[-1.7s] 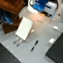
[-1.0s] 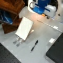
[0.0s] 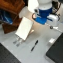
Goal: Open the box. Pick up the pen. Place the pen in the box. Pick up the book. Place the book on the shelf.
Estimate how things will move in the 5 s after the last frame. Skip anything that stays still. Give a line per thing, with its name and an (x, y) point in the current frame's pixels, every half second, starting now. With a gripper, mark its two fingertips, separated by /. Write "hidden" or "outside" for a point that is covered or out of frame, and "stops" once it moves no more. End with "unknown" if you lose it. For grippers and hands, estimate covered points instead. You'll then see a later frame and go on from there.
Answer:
gripper: (43, 24)/(51, 28) (43, 29)/(51, 32) (44, 33)/(50, 36) (45, 37)/(51, 38) (46, 38)/(52, 38) (48, 39)/(55, 38) (49, 41)/(55, 40) (48, 41)/(54, 39) (48, 41)/(54, 39) (49, 41)/(53, 40) (50, 40)/(50, 40)

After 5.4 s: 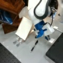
gripper: (49, 40)/(49, 40) (49, 40)/(49, 40) (47, 41)/(51, 40) (47, 42)/(53, 40) (49, 43)/(55, 41) (50, 43)/(56, 41) (51, 43)/(56, 41) (52, 43)/(55, 41) (53, 42)/(54, 42) (53, 42)/(54, 42) (54, 41)/(54, 41)

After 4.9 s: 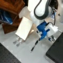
gripper: (53, 42)/(54, 41) (55, 40)/(56, 40) (59, 38)/(60, 38) (62, 37)/outside outside outside outside outside outside outside outside

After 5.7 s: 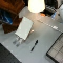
gripper: outside outside (60, 31)/outside (51, 24)/(61, 26) (46, 23)/(57, 26) (41, 29)/(51, 29) (36, 36)/(45, 35) (33, 40)/(42, 38) (32, 43)/(41, 40) (31, 43)/(39, 41) (31, 45)/(39, 43)

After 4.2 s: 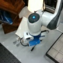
gripper: (32, 43)/(40, 41) (31, 44)/(39, 42) (31, 45)/(40, 43) (31, 46)/(40, 44) (31, 46)/(40, 44) (31, 46)/(40, 44) (31, 46)/(39, 45) (31, 47)/(39, 45) (32, 46)/(38, 45) (34, 46)/(36, 45) (34, 45)/(36, 45)

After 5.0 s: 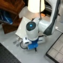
black pen: (35, 46) (37, 42) (38, 39) (40, 37) (47, 39) (54, 41) (60, 44) (62, 47) (62, 48) (62, 49) (62, 50)
gripper: (34, 45)/(36, 45) (35, 42)/(37, 42) (37, 39)/(38, 39) (40, 35)/(41, 35) (47, 37)/(48, 37) (54, 39)/(55, 40) (62, 42)/outside outside outside outside (62, 46)/outside

